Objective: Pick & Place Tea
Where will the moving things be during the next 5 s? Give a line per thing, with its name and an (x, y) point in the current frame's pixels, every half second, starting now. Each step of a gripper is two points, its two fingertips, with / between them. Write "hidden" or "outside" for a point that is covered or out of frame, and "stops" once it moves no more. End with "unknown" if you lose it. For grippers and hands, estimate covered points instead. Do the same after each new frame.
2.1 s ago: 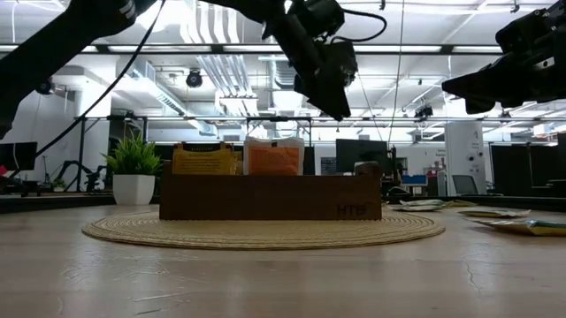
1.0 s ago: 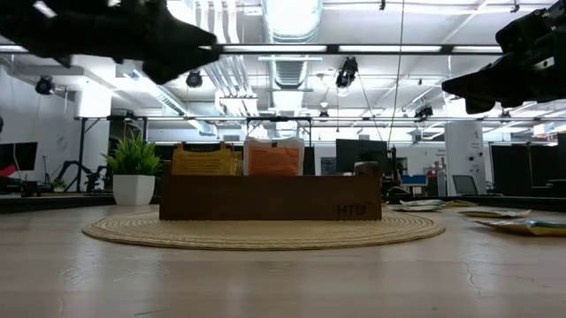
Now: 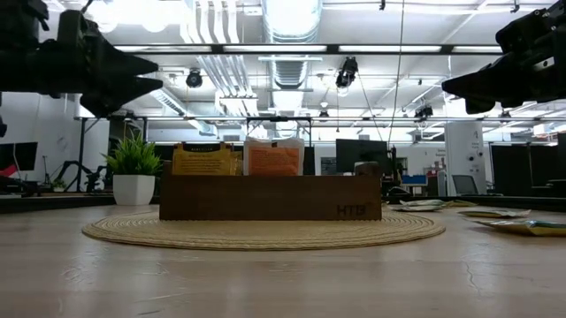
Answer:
robot's left gripper: (160, 84)/(157, 69) (148, 91)/(145, 78) (150, 99)/(148, 94) (151, 106)/(149, 102) stops
robot's right gripper: (444, 87)/(444, 87) (444, 87)/(444, 87) (444, 86)/(444, 86) (446, 39)/(446, 40) outside outside outside (380, 87)/(380, 87) (371, 149)/(371, 150) (371, 166)/(375, 166) (362, 174)/(376, 174)

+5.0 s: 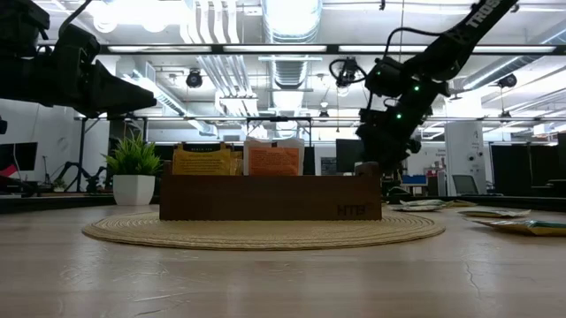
robot's right gripper: (362, 174)/(376, 174) (367, 199)/(382, 198) (371, 207)/(386, 206) (373, 205)/(382, 204) (377, 203)/(377, 203) (380, 205)/(380, 205) (385, 200)/(385, 200) (377, 194)/(377, 194) (371, 192)/(373, 191) (356, 185)/(367, 185) (358, 194)/(370, 195)

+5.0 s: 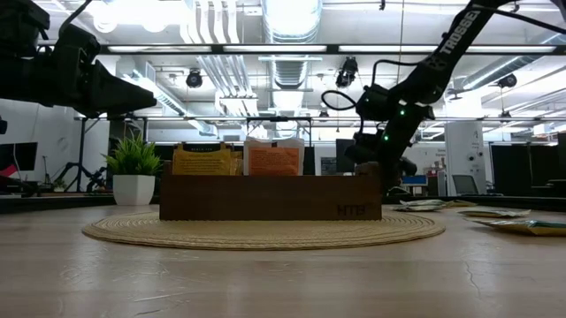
yellow and dark green tea packet: hidden hidden hidden hidden hidden hidden hidden hidden hidden (345, 152) (351, 115)
robot's right gripper: (358, 194)/(370, 195) (349, 204)/(361, 206) (356, 205)/(357, 205) (351, 194)/(351, 194) (361, 171)/(361, 171) (355, 169)/(358, 169) (340, 196)/(352, 196) (345, 209)/(354, 208) (351, 207)/(351, 207) (345, 152)/(345, 152) (354, 114)/(354, 114)

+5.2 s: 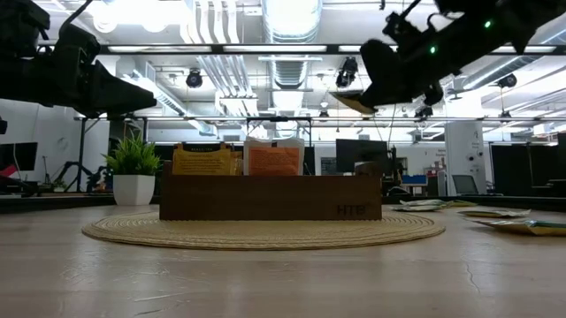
yellow and dark green tea packet: (353, 101) (337, 102) (336, 109) (335, 117) (334, 123) (330, 129) (326, 152) hidden hidden hidden hidden
robot's right gripper: (358, 104)/(358, 104) (342, 106)/(342, 106) (331, 117)/(331, 117) (334, 128)/(334, 128) (336, 130)/(337, 130) (331, 138)/(332, 138) (326, 140)/(338, 140) (322, 117)/(342, 114) (320, 125)/(329, 124) (326, 155)/(329, 154) (335, 168)/(336, 170)

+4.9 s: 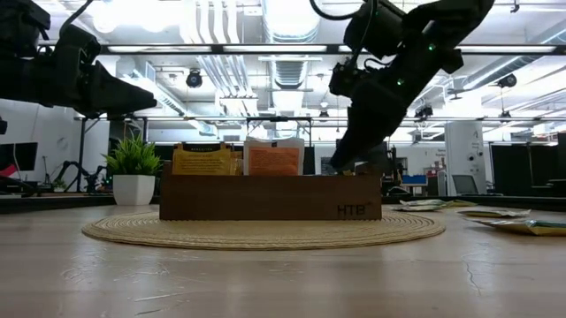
yellow and dark green tea packet: hidden hidden hidden hidden hidden hidden hidden (336, 185) (337, 178) stops
robot's right gripper: (332, 165)/(333, 167) (337, 169)/(337, 171) (341, 172)/(341, 174) (344, 174)/(344, 175) (335, 164)/(335, 164) (333, 162)/(333, 164) (327, 184)/(327, 186) (327, 177)/(327, 177) (328, 165)/(328, 165) (330, 155)/(330, 155) (330, 160)/(330, 160)

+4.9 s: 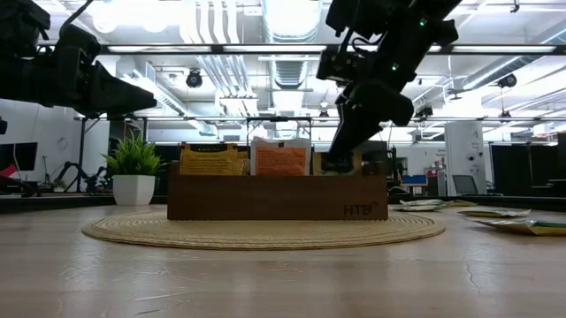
yellow and dark green tea packet: (417, 208) (417, 208) (417, 208) (417, 208) (417, 208) (417, 208) (414, 207) (403, 187) (391, 142) (375, 113) (356, 112)
robot's right gripper: (330, 160)/(330, 160) (328, 159)/(328, 157) (330, 152)/(330, 147) (377, 139)/(378, 138) (416, 164)/(425, 163) (427, 197)/(440, 198) (422, 218)/(432, 217) (414, 193)/(415, 193) (394, 137)/(394, 137) (383, 115)/(383, 115) (360, 111)/(360, 111)

